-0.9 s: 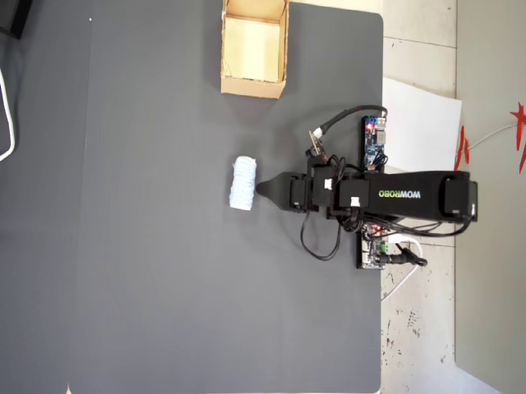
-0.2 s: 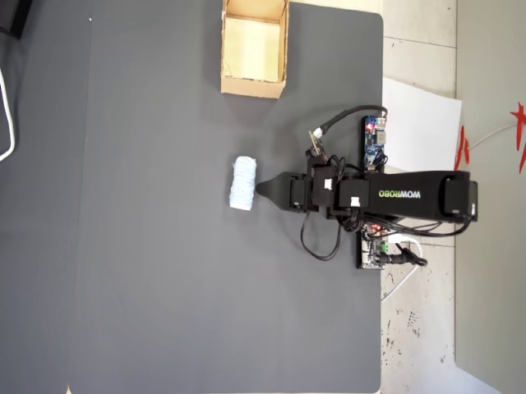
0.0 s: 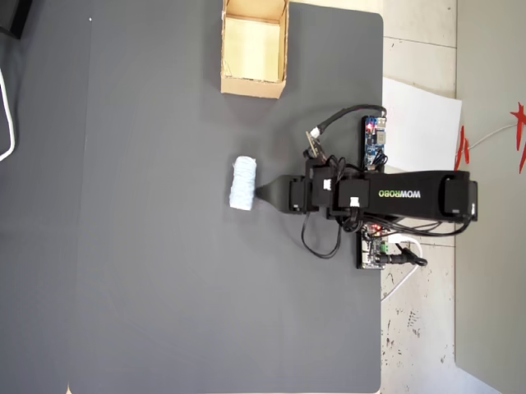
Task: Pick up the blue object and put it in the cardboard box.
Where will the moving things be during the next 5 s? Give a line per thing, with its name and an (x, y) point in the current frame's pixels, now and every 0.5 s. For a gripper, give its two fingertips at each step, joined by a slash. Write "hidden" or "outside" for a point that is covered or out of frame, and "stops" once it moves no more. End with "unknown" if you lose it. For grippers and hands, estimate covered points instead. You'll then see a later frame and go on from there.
light blue twine spool: (242, 183) (242, 183) (242, 183) (238, 180) (232, 176) (231, 161) (230, 78) (240, 40) (236, 37) stops
gripper: (259, 192)/(272, 191) (259, 197)/(275, 195) (244, 201)/(262, 199) (229, 193)/(249, 193) (222, 183)/(232, 185) (222, 183)/(230, 184) (218, 59)/(223, 71) (228, 30)/(235, 50) (231, 24)/(237, 45) (230, 137)/(238, 143) (250, 196)/(259, 194)

